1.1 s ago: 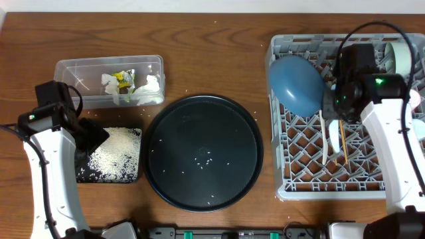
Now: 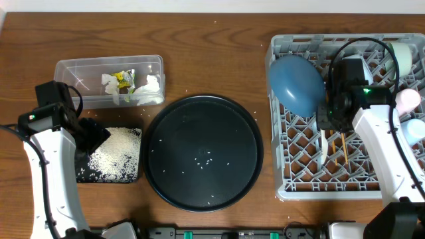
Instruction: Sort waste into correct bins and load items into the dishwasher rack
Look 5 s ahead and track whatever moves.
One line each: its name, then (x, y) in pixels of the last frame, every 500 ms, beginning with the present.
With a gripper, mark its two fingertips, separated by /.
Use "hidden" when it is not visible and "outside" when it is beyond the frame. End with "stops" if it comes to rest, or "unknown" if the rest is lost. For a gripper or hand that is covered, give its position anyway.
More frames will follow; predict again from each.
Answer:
robot's left gripper: (79, 162)/(100, 140) (117, 132)/(150, 123) (120, 149)/(156, 144) (101, 152)/(140, 145) (89, 169)/(131, 163) stops
robot's right gripper: (325, 121)/(335, 121) (288, 97)/(319, 97) (304, 105)/(336, 108) (319, 114)/(358, 114) (315, 160)/(353, 161) (314, 168)/(351, 169) (315, 167)/(352, 169) (315, 139)/(354, 137) (315, 130)/(355, 128) (310, 137)/(348, 134) (310, 137)/(348, 134)

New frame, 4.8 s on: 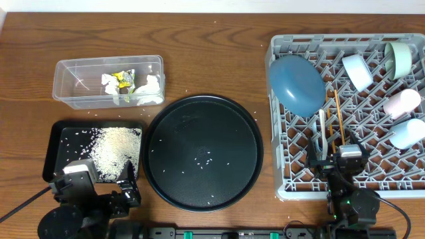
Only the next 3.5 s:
robot's left gripper: (89, 170)/(131, 163) (89, 170)/(131, 163) (89, 170)/(131, 163) (101, 163)/(139, 157) (104, 133)/(141, 129) (115, 137)/(150, 136) stops

